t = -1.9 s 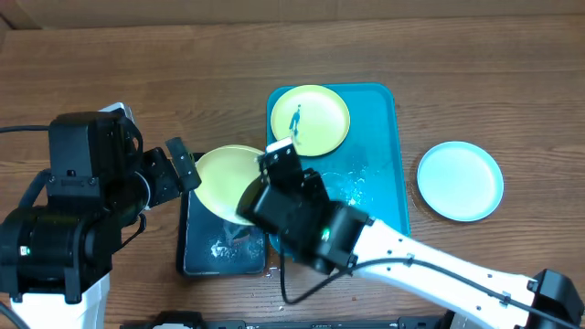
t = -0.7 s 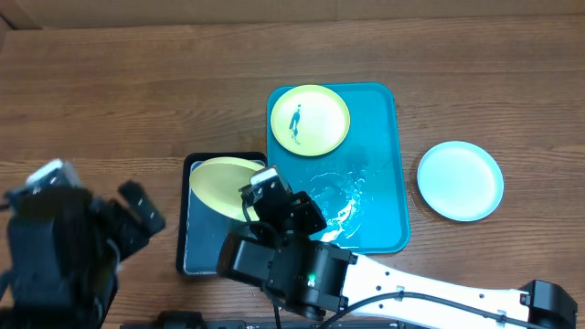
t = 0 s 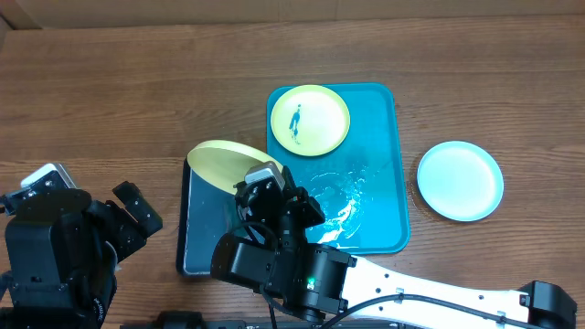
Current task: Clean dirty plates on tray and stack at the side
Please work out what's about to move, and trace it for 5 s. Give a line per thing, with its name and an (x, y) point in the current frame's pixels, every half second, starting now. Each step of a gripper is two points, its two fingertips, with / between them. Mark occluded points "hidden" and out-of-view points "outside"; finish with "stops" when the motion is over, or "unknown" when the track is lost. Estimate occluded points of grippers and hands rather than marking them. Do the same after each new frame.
plain yellow plate: (235, 169) (227, 178) (297, 120) (484, 155) (467, 174) (461, 181) stops
yellow plate with blue smear: (310, 120) (310, 120) hidden (310, 120) (310, 120) (310, 125) (311, 134) (323, 151) (341, 177) (335, 197) (335, 197)
robot's left gripper: (78, 228)/(135, 189) (78, 228)/(135, 189) (78, 228)/(135, 189) (78, 229)/(135, 189) (78, 229)/(135, 189) (78, 229)/(135, 189) (78, 229)/(135, 189) (78, 229)/(135, 189) (79, 229)/(136, 189) (135, 207)/(188, 187) (204, 219)/(239, 211)
robot's right gripper: (290, 171)/(290, 171) (286, 173)/(286, 173) (351, 133)/(351, 133) (507, 195)/(507, 195) (466, 191)/(482, 209) (373, 123)/(395, 124) (342, 127)/(364, 126) (369, 149)/(369, 149) (378, 187)/(378, 187) (370, 212)/(381, 215) (376, 201)/(387, 203)

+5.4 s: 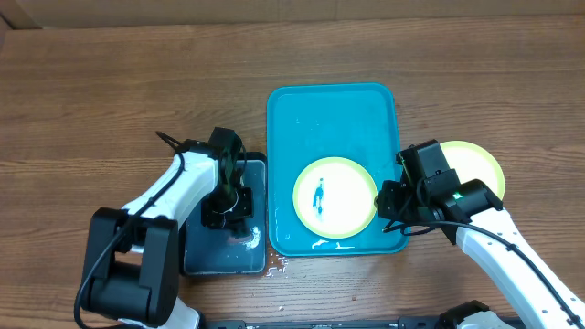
green sponge: (239, 224) (237, 224) (236, 233) (233, 213) (256, 192) (278, 171) (297, 169) (310, 193) (328, 198) (321, 212) (304, 196)
robot's left gripper: (239, 229)/(242, 228) (218, 230)/(240, 226) (234, 227)/(235, 227) (230, 205)/(230, 205) (229, 216)/(229, 216) (246, 162)/(247, 162) (325, 171)/(325, 171) (317, 196)/(318, 196) (320, 180)/(320, 180) (325, 217)/(326, 217) (291, 193)/(291, 193)
robot's right gripper: (377, 203)/(388, 206) (378, 203)/(390, 206) (394, 199)/(409, 204) (383, 199)/(400, 202) (371, 206)/(390, 209) (372, 206)/(374, 206) (371, 205)/(371, 205) (371, 206)/(371, 206) (370, 207)/(370, 207) stops

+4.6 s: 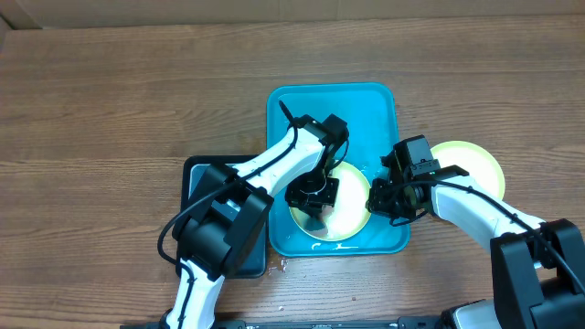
green sponge: (316, 218) (301, 190) (340, 186) (330, 200) (306, 198) (337, 192) (345, 211) (310, 214) (273, 195) (226, 189) (235, 220)
robot's left gripper: (314, 216)/(315, 216) (293, 188)/(293, 188) (346, 183)/(346, 183) (319, 200)/(320, 200) (292, 198)/(293, 198) (349, 189)/(349, 189) (347, 215)/(347, 215) (298, 216)/(298, 216) (265, 187)/(265, 187) (221, 182)/(221, 182) (207, 213)/(244, 203)

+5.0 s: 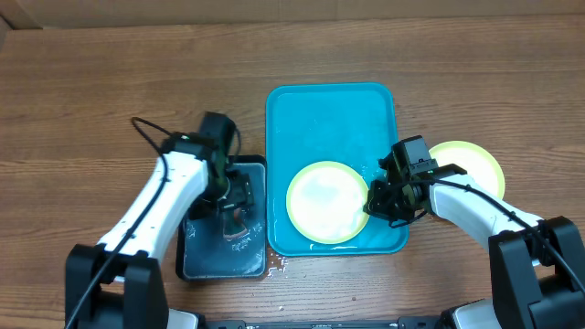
yellow plate with blue smear: (328, 202) (294, 203) (261, 204) (239, 199) (237, 185) (236, 174) (237, 171) (237, 170) (257, 145) (291, 102) (463, 136)
robot's left gripper: (207, 213)/(244, 203) (159, 191)/(207, 169) (147, 210)/(199, 189) stops
robot's right gripper: (368, 213)/(368, 213) (365, 188)/(365, 188) (296, 189)/(296, 189) (289, 191)/(289, 191) (289, 179)/(289, 179) (288, 167)/(288, 167) (287, 166)/(287, 166) (287, 166)/(287, 166) (289, 164)/(289, 164) (336, 116)/(336, 116) (503, 190)/(503, 190)

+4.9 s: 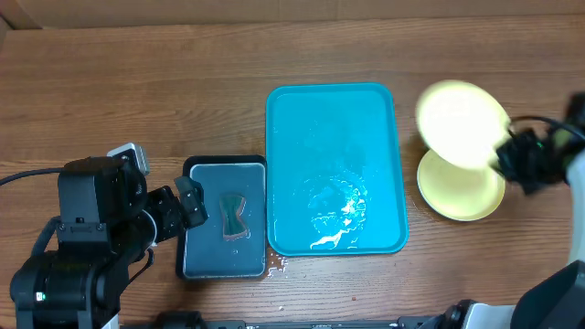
yellow plate with blue smear: (463, 124) (461, 181) stops
robot's left gripper: (148, 209)/(199, 189) (148, 209)/(199, 189) (148, 209)/(199, 189) (148, 209)/(199, 189) (148, 209)/(199, 189) (148, 209)/(199, 189) (148, 209)/(199, 189) (148, 209)/(199, 189) (144, 197)/(196, 177) (150, 182)/(201, 181) (178, 195)/(220, 193)
robot's right gripper: (491, 167)/(491, 168) (478, 203)/(489, 220) (423, 168)/(458, 175) (400, 218)/(441, 206) (416, 179)/(464, 168) (422, 200)/(468, 195) (418, 187)/(463, 179) stops

